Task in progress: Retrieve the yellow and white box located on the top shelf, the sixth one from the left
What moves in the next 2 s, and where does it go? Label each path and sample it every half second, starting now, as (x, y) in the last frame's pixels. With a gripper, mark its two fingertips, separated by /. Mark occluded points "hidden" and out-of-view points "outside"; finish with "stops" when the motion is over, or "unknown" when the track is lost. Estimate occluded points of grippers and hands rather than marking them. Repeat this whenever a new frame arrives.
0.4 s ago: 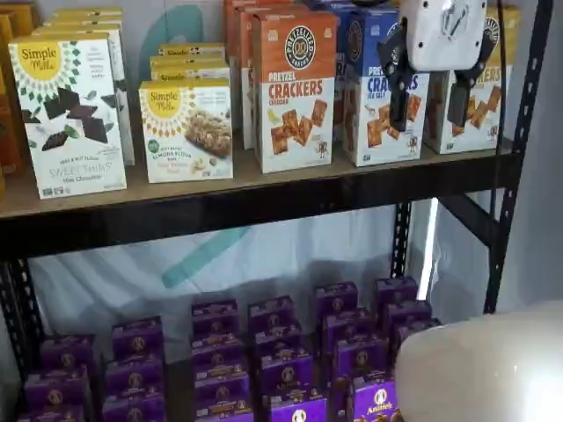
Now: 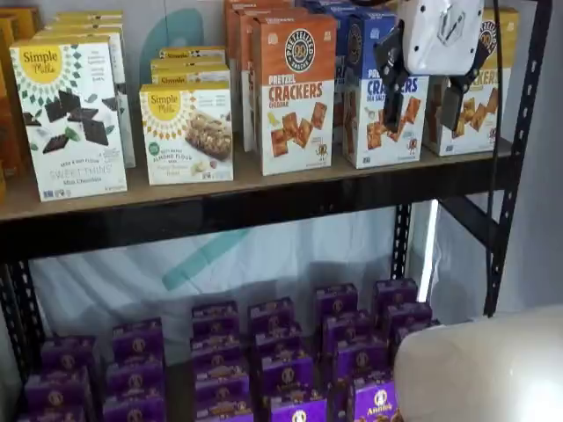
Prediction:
white gripper with black fingers: (391, 131)/(449, 129) (400, 127)/(457, 121) (421, 106)/(474, 100) (441, 90)/(490, 84) (457, 82)/(506, 76)

